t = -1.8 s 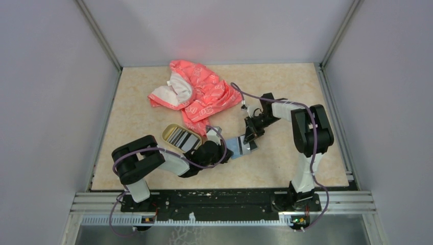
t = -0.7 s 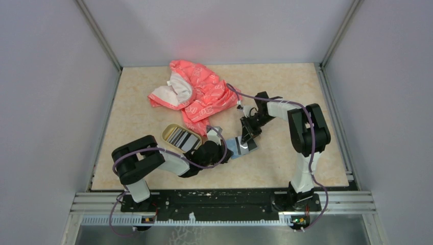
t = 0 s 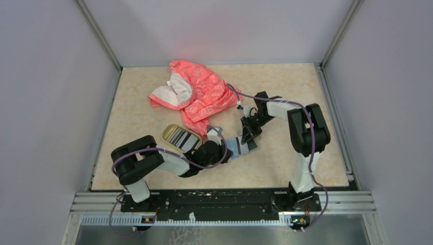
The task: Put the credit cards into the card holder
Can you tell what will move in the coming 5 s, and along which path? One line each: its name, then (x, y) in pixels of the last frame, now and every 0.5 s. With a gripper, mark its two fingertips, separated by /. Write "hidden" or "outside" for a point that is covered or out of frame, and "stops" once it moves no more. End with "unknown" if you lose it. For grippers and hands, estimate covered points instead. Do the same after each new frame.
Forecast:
robot's left gripper: (232, 152)/(232, 152) (232, 152)/(232, 152) (232, 152)/(232, 152) (236, 149)/(237, 149) (252, 147)/(253, 148) (249, 144)/(251, 144) (247, 144)/(249, 144) stops

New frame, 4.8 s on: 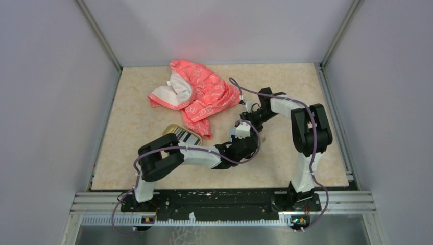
robot's left gripper: (245, 143)/(247, 143) (245, 140)/(246, 140) (244, 139)/(244, 139) (240, 137)/(243, 138) (228, 135)/(229, 135) (227, 139)/(228, 139) (222, 145)/(222, 145) (221, 149)/(222, 149) (223, 148)/(223, 148) (224, 149)/(225, 149) (221, 148)/(222, 148)
robot's right gripper: (240, 140)/(245, 138) (238, 139)/(243, 137) (239, 137)/(244, 135) (239, 140)/(244, 140) (236, 143)/(242, 142) (234, 146)/(240, 143) (233, 147)/(238, 143) (234, 143)/(240, 137) (241, 137)/(241, 137) (239, 141)/(239, 141) (238, 142)/(238, 141)

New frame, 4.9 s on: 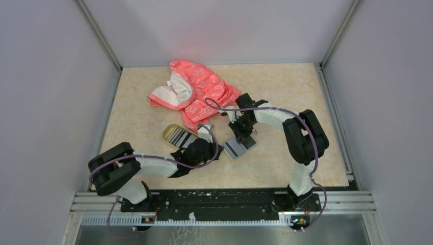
robot's right gripper: (238, 142)/(238, 142) (235, 138)/(235, 138) (238, 145)/(238, 145) (238, 145)/(238, 145) (237, 145)/(238, 144) (233, 145)/(235, 136) (237, 158)/(236, 139) (236, 153)/(239, 138) (238, 142)/(239, 140) stops

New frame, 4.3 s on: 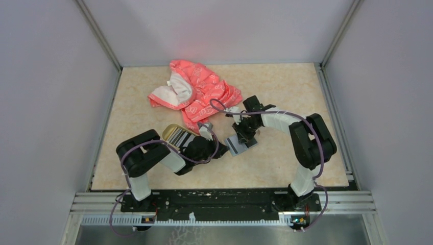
robot's left gripper: (228, 147)/(228, 147) (227, 148)/(227, 148) (226, 148)/(226, 148) (229, 148)/(231, 147) (230, 147)/(232, 147) (231, 147)/(233, 147) (232, 146)/(233, 146) (235, 143)/(236, 143) (238, 140)/(239, 139) stops
robot's right gripper: (239, 143)/(240, 142) (239, 142)/(240, 141) (239, 143)/(240, 142) (239, 143)/(240, 142) (239, 143)/(240, 142) (239, 143)/(240, 141) (237, 141)/(240, 136) (237, 145)/(241, 131) stops

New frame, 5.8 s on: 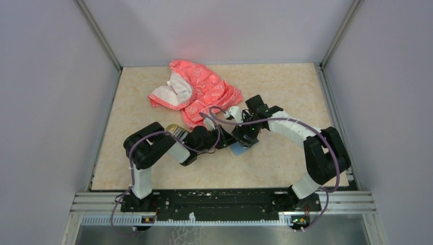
robot's left gripper: (235, 140)/(239, 139) (230, 137)/(233, 137) (229, 131)/(230, 130) (233, 131)/(235, 131) (234, 134)/(237, 133) (235, 135)/(237, 135) (234, 137)/(237, 136) (234, 138)/(237, 137) (238, 135)/(241, 135) (244, 130)/(247, 130) (240, 130)/(242, 130)
robot's right gripper: (241, 145)/(247, 131) (241, 144)/(247, 131) (241, 145)/(247, 131) (241, 145)/(247, 132) (240, 146)/(246, 132) (248, 132)/(251, 129) (244, 139)/(245, 138) (242, 142)/(243, 141) (249, 127)/(250, 126) (254, 117)/(257, 116) (247, 123)/(255, 109)

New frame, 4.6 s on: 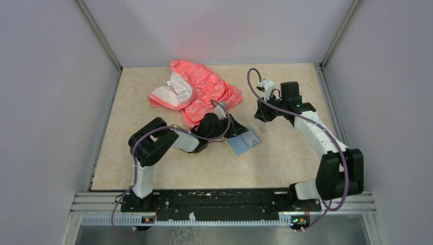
robot's left gripper: (245, 130)/(248, 129) (234, 129)/(237, 130) (198, 123)/(213, 128) (179, 131)/(194, 137) (186, 138)/(192, 143) (201, 142)/(204, 145) (200, 136)/(207, 140) (199, 143)/(199, 143) (205, 141)/(205, 141) (205, 133)/(205, 133) (192, 129)/(200, 130)
robot's right gripper: (255, 116)/(257, 114) (246, 126)/(253, 110) (241, 137)/(244, 117) (237, 145)/(238, 128) stops

